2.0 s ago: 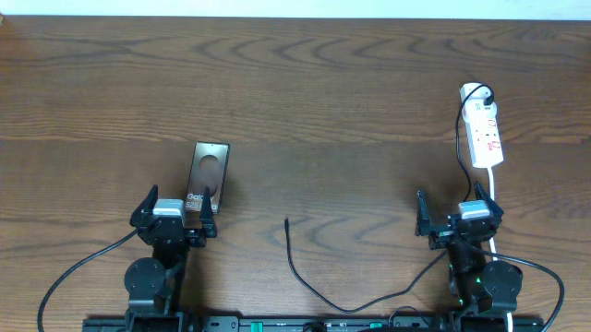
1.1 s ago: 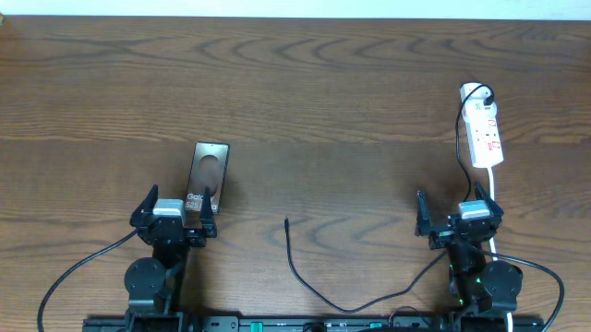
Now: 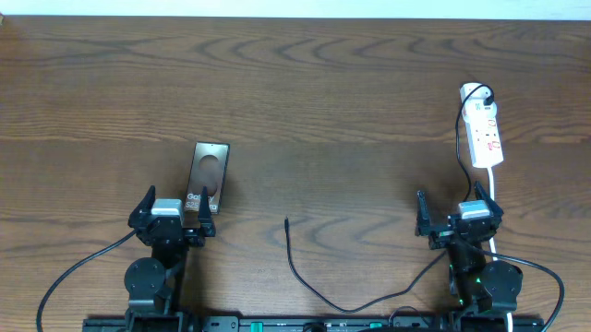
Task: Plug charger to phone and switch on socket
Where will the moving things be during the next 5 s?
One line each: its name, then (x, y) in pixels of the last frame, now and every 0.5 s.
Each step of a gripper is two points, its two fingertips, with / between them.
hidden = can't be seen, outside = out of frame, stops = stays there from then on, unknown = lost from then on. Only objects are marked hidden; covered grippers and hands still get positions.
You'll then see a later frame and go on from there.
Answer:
robot's left gripper: (157, 186)/(204, 189) (157, 186)/(204, 189) (157, 186)/(204, 189) (148, 159)/(197, 164) (164, 92)/(207, 101) (178, 113)/(216, 120) (181, 141)/(218, 148) (188, 157)/(224, 161) (184, 158)/(221, 163) (187, 163)/(225, 170) (183, 166)/(224, 173)

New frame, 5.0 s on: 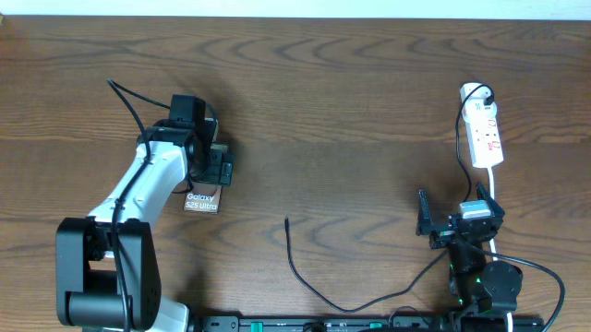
robot's left gripper: (183, 166)/(224, 173) (187, 169)/(226, 176) (188, 171)/(227, 178) (192, 174)/(231, 178) (190, 175)/(230, 179) (190, 176)/(230, 182) (191, 176)/(229, 182) stops

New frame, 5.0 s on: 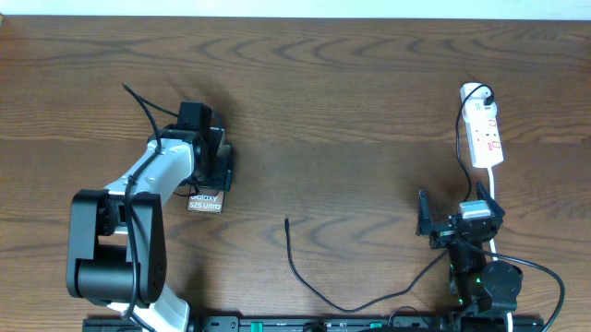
Galaxy smartphone: (209, 178) (209, 177) (209, 174) (205, 172) (205, 171) (207, 170) (209, 170) (206, 169) (196, 168) stops
robot's left gripper: (195, 176)/(225, 181) (195, 176)/(225, 181) (194, 172)/(224, 177) (191, 170)/(221, 176) (190, 168)/(221, 174) (199, 166)/(229, 171) (200, 166)/(229, 171) (197, 168)/(226, 174) (210, 169)/(211, 170) (194, 167)/(226, 173) (186, 160)/(221, 167)

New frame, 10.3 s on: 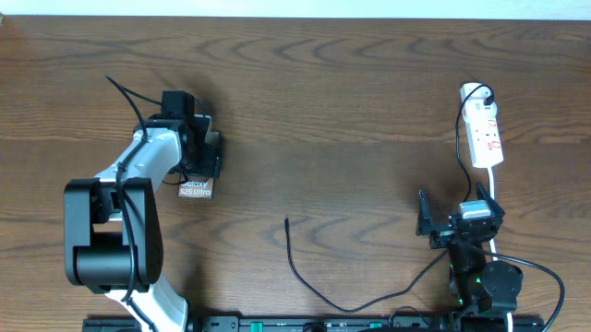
Galaxy smartphone: (199, 164) (196, 161) (197, 161) (210, 158) (231, 154) (260, 147) stops
robot's left gripper: (185, 164)/(214, 168) (181, 160)/(211, 164) (183, 161)/(213, 165) (183, 156)/(213, 160) (223, 153)/(248, 154) (255, 123)/(256, 123) (256, 122)/(257, 122) (234, 127)/(253, 115) (211, 129)/(240, 113) (209, 129)/(239, 113) (189, 144)/(218, 124)

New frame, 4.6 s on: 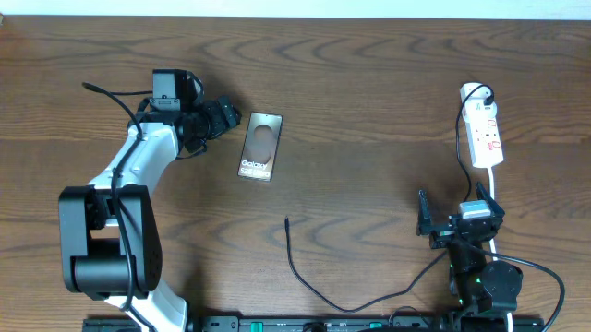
robot's left gripper: (209, 129)/(239, 113) (182, 149)/(210, 127) (150, 116)/(188, 105) (145, 139)/(192, 143) (158, 170)/(207, 180) (144, 189)/(191, 186) (151, 188)/(198, 187) stops

